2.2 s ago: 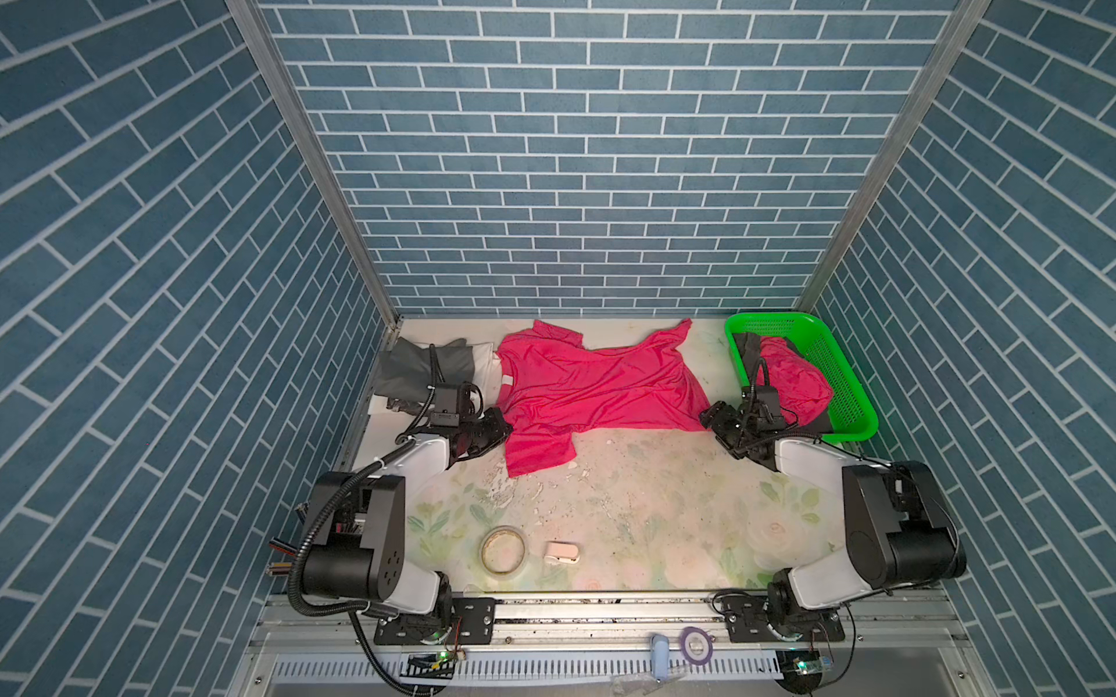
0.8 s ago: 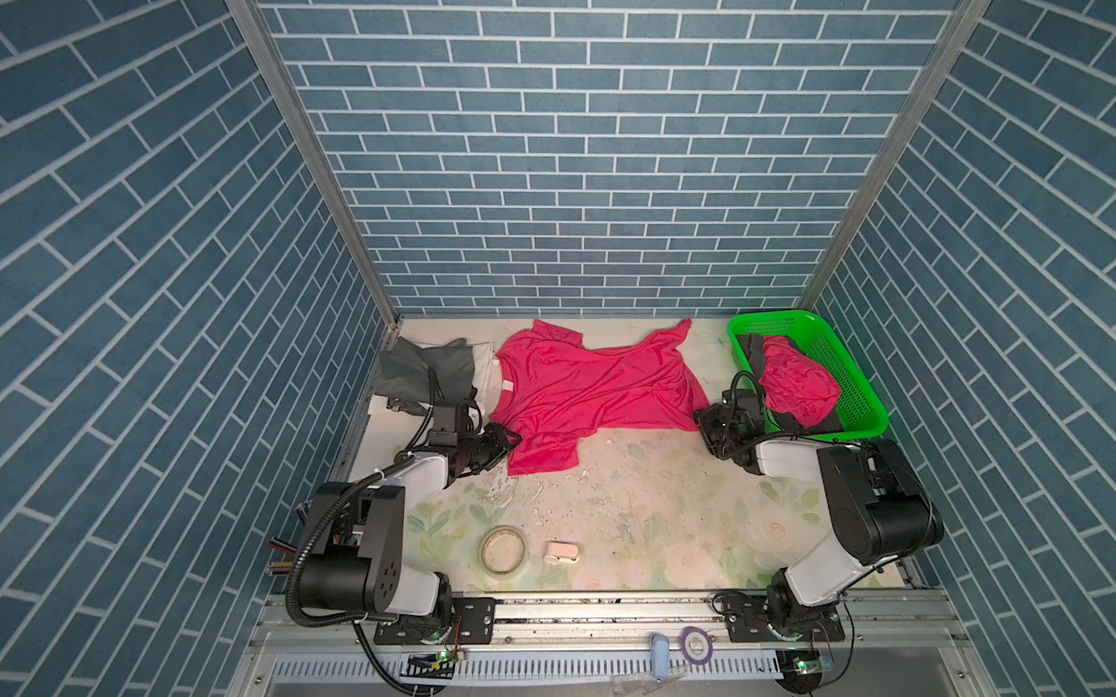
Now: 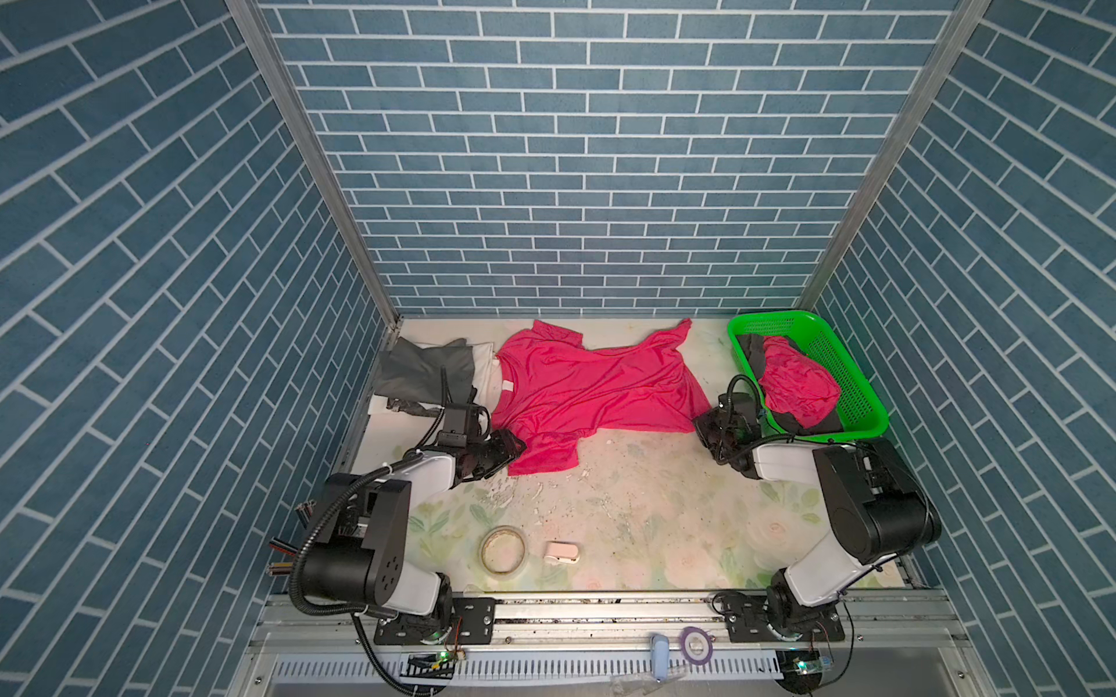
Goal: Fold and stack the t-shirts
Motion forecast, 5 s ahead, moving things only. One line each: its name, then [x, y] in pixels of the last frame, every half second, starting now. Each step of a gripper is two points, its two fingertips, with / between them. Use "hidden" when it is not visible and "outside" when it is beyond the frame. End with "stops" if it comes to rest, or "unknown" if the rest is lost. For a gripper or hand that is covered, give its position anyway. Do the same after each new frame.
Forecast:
pink t-shirt: [593, 389] [593, 388] [593, 387] [594, 374] [613, 341] [587, 321] [602, 422] [596, 405] [595, 411] stops
robot's left gripper: [510, 457]/[525, 445] [517, 453]/[520, 451] [521, 444]/[521, 444] [517, 370]/[517, 370] [481, 268]/[482, 268] [401, 127]/[402, 126] [499, 316]/[499, 315] [516, 293]/[516, 293] [522, 350]/[522, 350] [519, 329]/[519, 328] [522, 389]/[523, 389]
robot's right gripper: [698, 423]/[698, 423] [698, 421]/[698, 421] [695, 416]/[695, 416] [708, 359]/[708, 359] [768, 268]/[768, 268] [838, 200]/[838, 200] [705, 327]/[705, 327] [693, 320]/[693, 320] [693, 352]/[693, 352] [704, 341]/[704, 341] [703, 378]/[703, 378]

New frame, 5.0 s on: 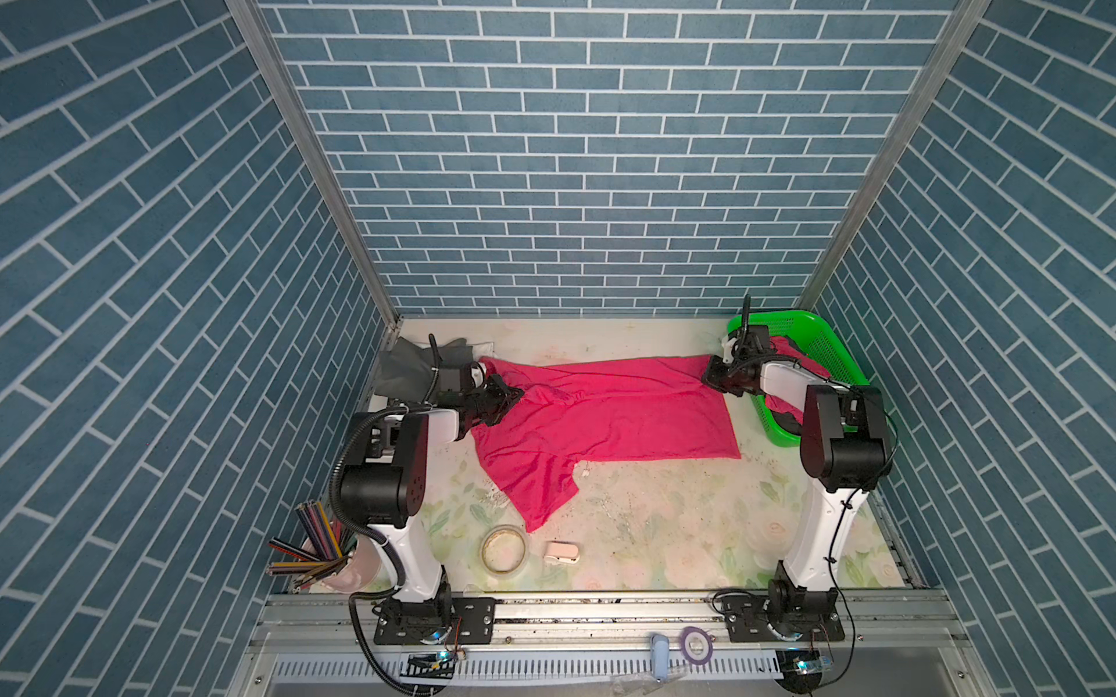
robot's left gripper: [523, 391]/[523, 391] [527, 390]/[527, 390] [526, 400]/[526, 399] [525, 394]/[527, 391] [524, 387]/[526, 384] [516, 387]/[519, 383] [513, 390]/[518, 378] [513, 385]/[516, 377] [514, 371]/[515, 371] [514, 359]/[514, 358] [514, 361]/[515, 360]
robot's right gripper: [703, 377]/[703, 377] [703, 380]/[705, 381] [699, 385]/[711, 392] [679, 363]/[704, 373] [617, 374]/[643, 383] [574, 391]/[596, 407] [558, 389]/[577, 406] [550, 390]/[567, 407] [557, 388]/[573, 404] [555, 380]/[570, 395] [547, 383]/[560, 392]

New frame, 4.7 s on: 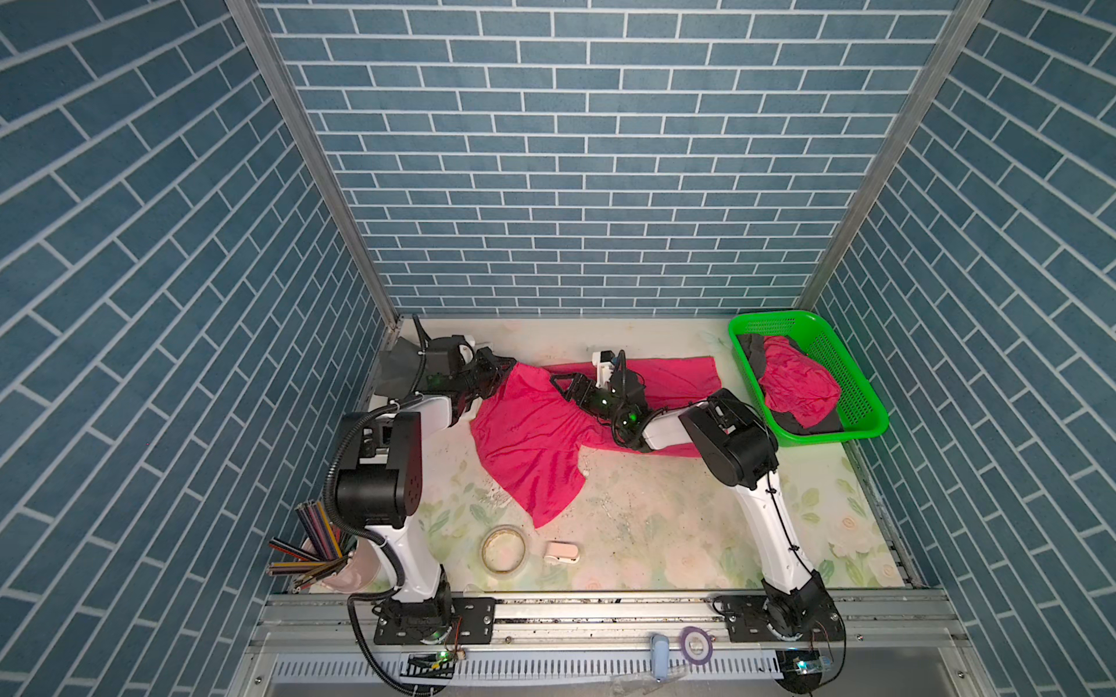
robot's left gripper: [514, 360]/[515, 360] [514, 360]/[514, 360] [514, 358]/[514, 358] [514, 358]/[515, 358] [515, 363]/[515, 363] [514, 386]/[514, 386] [514, 376]/[514, 376] [514, 368]/[514, 368] [514, 370]/[514, 369] [511, 378]/[517, 367] [492, 398]/[512, 377]
robot's right gripper: [551, 378]/[565, 390] [547, 390]/[560, 398] [552, 388]/[557, 391] [558, 391]/[558, 391] [565, 395]/[565, 395] [575, 412]/[577, 413] [560, 411]/[574, 414] [548, 407]/[563, 409] [552, 415]/[553, 415] stops

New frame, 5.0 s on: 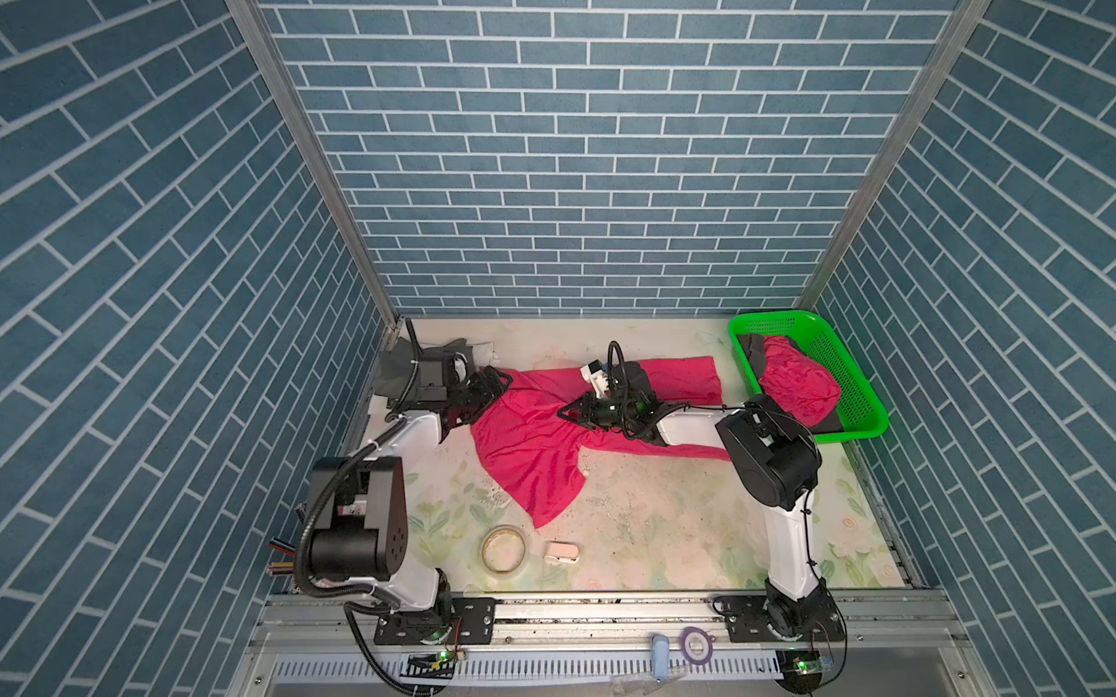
robot's left gripper: [492, 398]/[512, 377] [522, 442]/[535, 430] [528, 423]/[541, 411] [534, 404]/[535, 403] [530, 403]/[531, 403] [516, 428]/[517, 428] [497, 398]/[520, 378] [490, 405]/[514, 385] [503, 439]/[521, 418] [503, 424]/[518, 406] [504, 402]/[504, 402]
robot's right gripper: [557, 414]/[557, 414] [559, 401]/[560, 401] [561, 397]/[562, 399] [563, 400]/[564, 401] [569, 410]/[571, 412] [573, 422]/[584, 430] [604, 389]/[625, 396] [646, 390]/[674, 399] [655, 406]/[683, 416] stops

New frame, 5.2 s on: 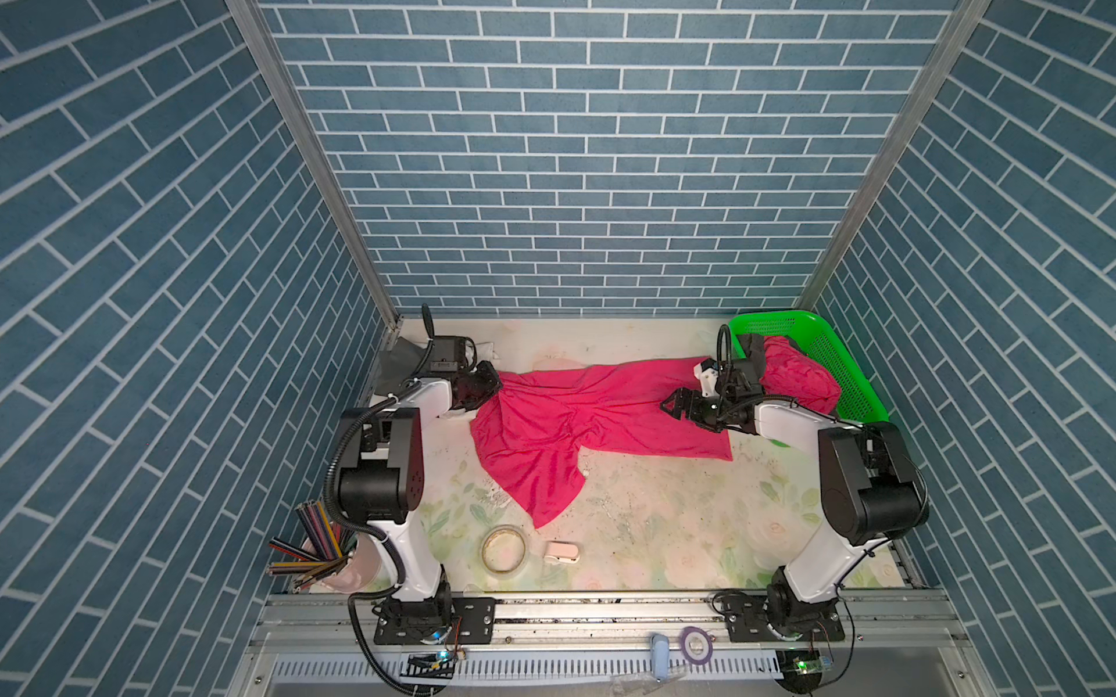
robot's left gripper: [501, 384]/[501, 384] [501, 374]/[502, 374] [505, 375]/[505, 374] [504, 372]/[504, 372] [503, 373]/[511, 366] [476, 396]/[501, 379] [493, 415]/[512, 404] [500, 400]/[518, 391] [509, 388]/[513, 386] [513, 380]/[514, 379] [517, 340]/[518, 340]
robot's right gripper: [661, 405]/[686, 416] [670, 395]/[694, 408] [684, 389]/[708, 404] [700, 387]/[715, 398] [706, 389]/[706, 389] [696, 382]/[696, 382] [693, 384]/[693, 384] [691, 383]/[691, 383] [691, 387]/[691, 387] [692, 378]/[692, 378] [703, 341]/[703, 341]

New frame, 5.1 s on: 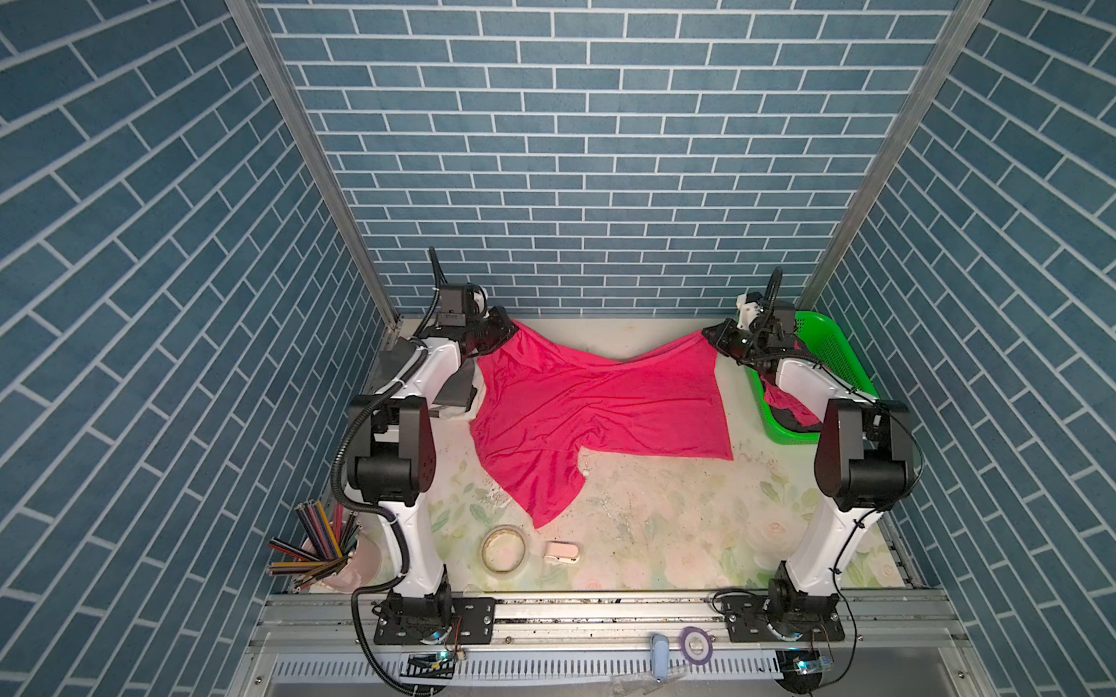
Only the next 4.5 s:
robot's left gripper: [518, 326]/[518, 326] [530, 323]/[530, 323] [525, 333]/[526, 333] [516, 373]/[516, 373] [514, 380]/[514, 380] [515, 406]/[515, 406] [514, 409]/[515, 408] [510, 421]/[514, 414] [486, 374]/[505, 353] [514, 381]/[531, 360]
robot's right gripper: [704, 331]/[704, 331] [699, 330]/[699, 330] [701, 336]/[701, 336] [705, 365]/[705, 365] [712, 375]/[712, 375] [705, 394]/[707, 396] [699, 390]/[711, 397] [688, 378]/[709, 388] [619, 381]/[644, 384] [614, 378]/[640, 384]

